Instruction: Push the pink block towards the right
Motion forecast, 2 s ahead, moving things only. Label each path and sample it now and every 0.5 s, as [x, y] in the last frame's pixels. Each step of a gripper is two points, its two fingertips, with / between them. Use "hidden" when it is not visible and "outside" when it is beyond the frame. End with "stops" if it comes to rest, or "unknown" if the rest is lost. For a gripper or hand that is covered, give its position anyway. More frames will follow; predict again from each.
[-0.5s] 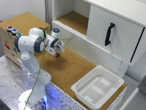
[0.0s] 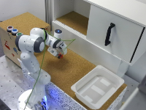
pink-red block: [61, 56] [64, 58] [66, 59] [69, 61] [71, 62]
gripper: [59, 52]/[59, 52] [63, 54]/[63, 54] [66, 56]/[66, 56] [69, 57]/[69, 57] [70, 55]/[70, 55]

